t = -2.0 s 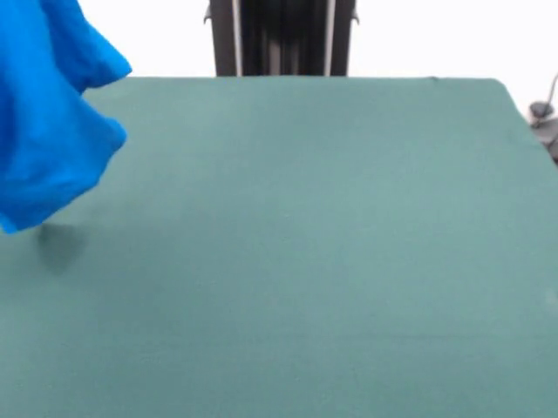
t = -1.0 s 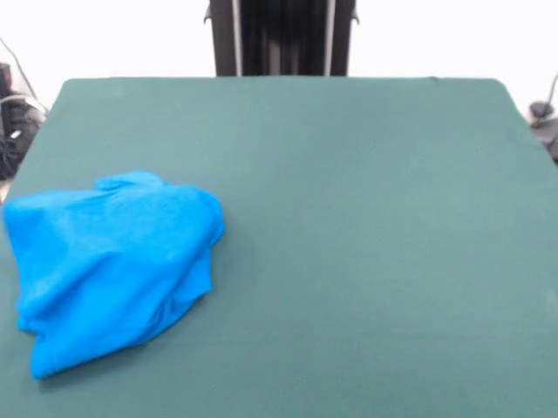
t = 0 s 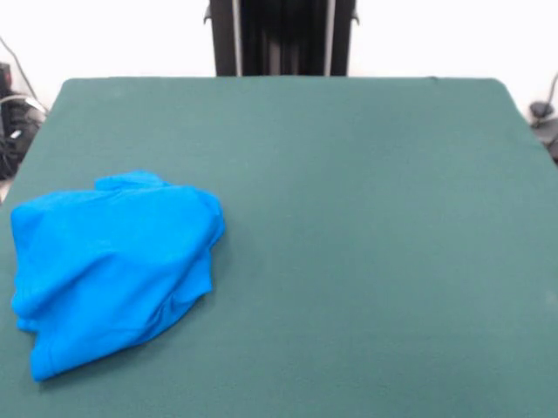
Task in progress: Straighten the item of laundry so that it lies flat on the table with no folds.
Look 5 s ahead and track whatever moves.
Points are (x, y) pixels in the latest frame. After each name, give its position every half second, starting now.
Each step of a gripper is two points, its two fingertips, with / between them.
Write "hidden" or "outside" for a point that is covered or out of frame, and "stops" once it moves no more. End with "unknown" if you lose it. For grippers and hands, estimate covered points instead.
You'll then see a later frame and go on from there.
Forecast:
gripper: outside outside outside outside outside outside outside outside (18, 54)/(18, 54) (31, 57)/(31, 57) (82, 57)/(82, 57)

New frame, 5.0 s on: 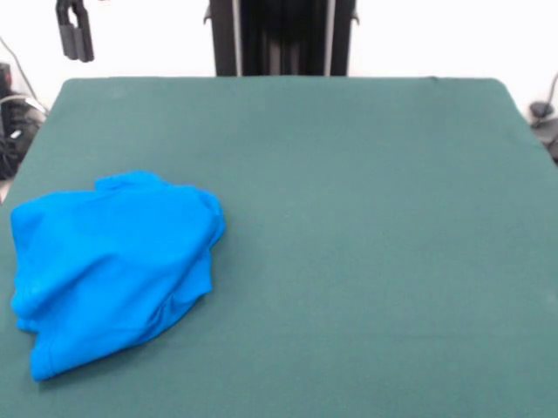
gripper: (82, 57)/(82, 57) (100, 61)/(94, 60) (125, 78)/(88, 71) (140, 97)/(105, 91) (148, 111)/(114, 105) (142, 113)/(106, 106) (121, 104)/(80, 96) (113, 126)/(68, 117) (129, 153)/(88, 146) (138, 182)/(101, 176) (149, 200)/(115, 195)

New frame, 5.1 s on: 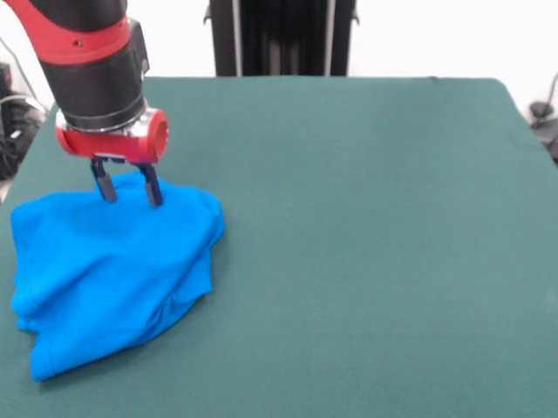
gripper: (151, 203)/(117, 199) (153, 221)/(121, 216) (142, 221)/(110, 217) (110, 211)/(77, 206) (61, 190)/(26, 184) (45, 182)/(9, 175) (56, 179)/(20, 173) (84, 175)/(48, 169) (107, 178)/(72, 173) (128, 181)/(93, 177) (137, 184)/(102, 180)

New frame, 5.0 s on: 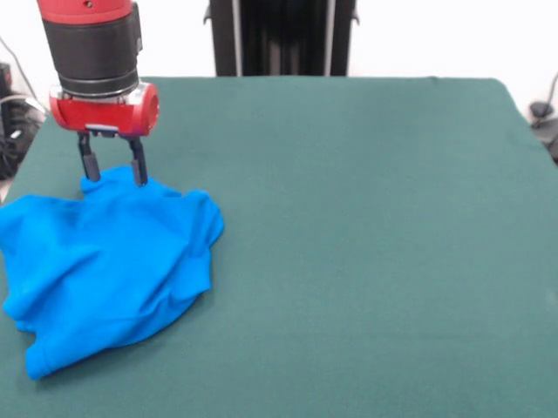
blue T-shirt: (104, 263) (104, 263) (104, 263) (104, 263) (104, 263) (103, 264) (99, 267) (94, 268) (92, 267) (90, 261) (85, 228)
gripper: (137, 184)/(102, 180) (137, 184)/(103, 181) (143, 184)/(109, 181) (148, 177)/(115, 174) (162, 172)/(130, 169) (161, 183)/(130, 180) (117, 205)/(86, 200) (67, 208)/(59, 206) (60, 205)/(60, 205) (51, 180)/(51, 180) (42, 103)/(42, 103)

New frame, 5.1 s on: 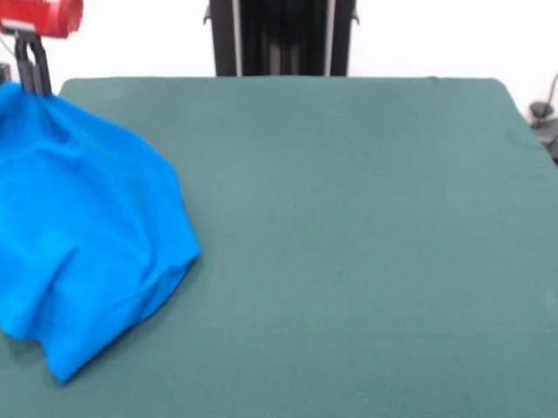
blue T-shirt: (84, 221) (70, 188) (43, 142) (19, 94) (14, 56) (32, 83) (45, 98) (53, 102) (72, 107) (107, 110) (156, 109)
gripper: (41, 100)/(41, 100) (13, 35)/(13, 35) outside outside outside outside outside outside outside outside outside

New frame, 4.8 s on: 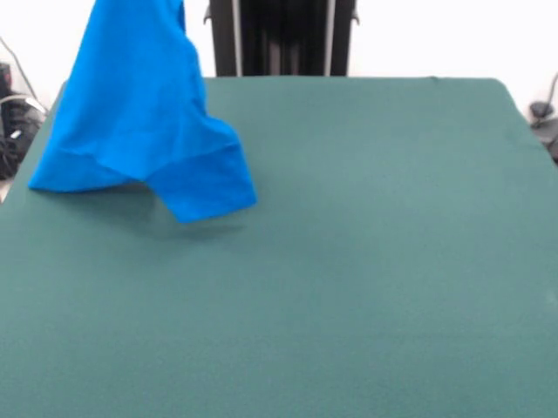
blue T-shirt: (141, 111) (179, 106) (215, 92) (292, 84) (336, 85) (301, 70) (297, 127) (296, 132) stops

